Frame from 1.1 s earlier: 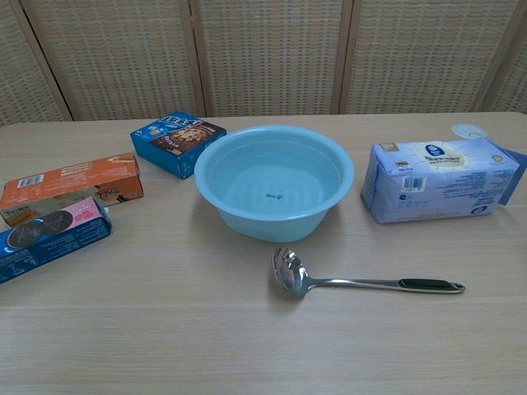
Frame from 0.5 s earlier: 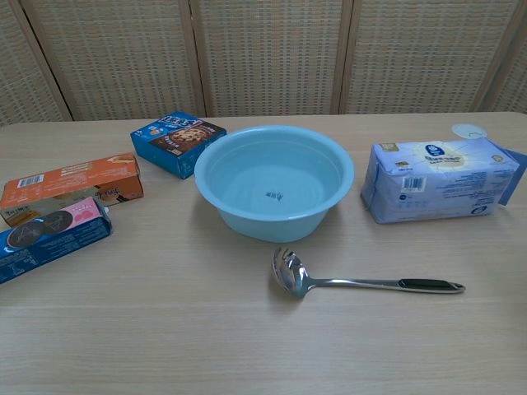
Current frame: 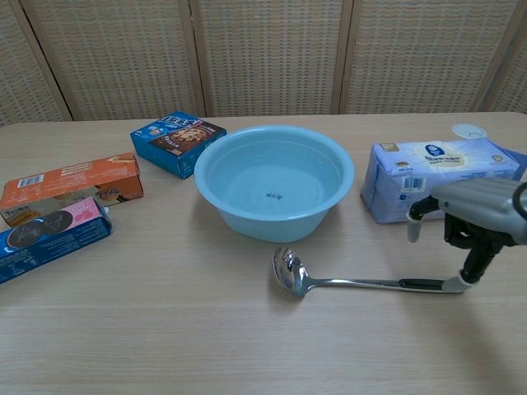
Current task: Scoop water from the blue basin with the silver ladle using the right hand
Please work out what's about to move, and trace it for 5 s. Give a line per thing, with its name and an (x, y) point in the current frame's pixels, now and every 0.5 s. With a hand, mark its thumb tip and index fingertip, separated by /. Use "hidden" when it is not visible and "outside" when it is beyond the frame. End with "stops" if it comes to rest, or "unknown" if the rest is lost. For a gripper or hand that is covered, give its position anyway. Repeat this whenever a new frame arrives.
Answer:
silver ladle: (352, 281) (352, 281) (352, 281) (352, 281) (353, 284) (355, 285) (362, 277) (359, 257) (336, 212) (317, 172) (307, 146)
right robot hand: (445, 286)/(413, 239) (412, 282)/(401, 259) (410, 290)/(400, 272) (409, 293)/(399, 277) (409, 291)/(399, 277) (413, 288)/(403, 276) (422, 273)/(412, 263) (420, 249)/(411, 239) (398, 201)/(389, 193) (373, 157)/(365, 151) (352, 128)/(347, 121)

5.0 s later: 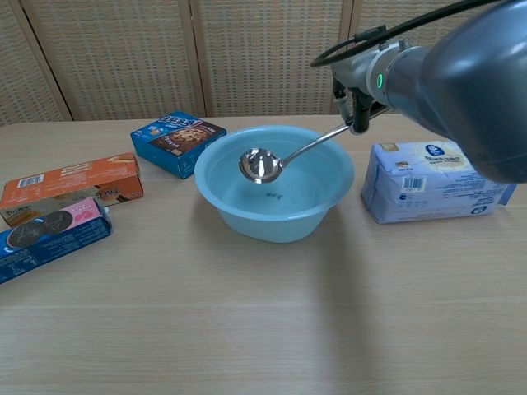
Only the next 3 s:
silver ladle: (307, 146) (291, 136) (316, 153) (323, 171) (324, 167) (317, 146) (314, 131)
right robot hand: (352, 128)/(347, 121) (334, 113)/(329, 107) (357, 128)/(350, 121) (369, 155)/(362, 147) (366, 151)/(360, 144) (361, 132)/(355, 127) (359, 118)/(353, 113)

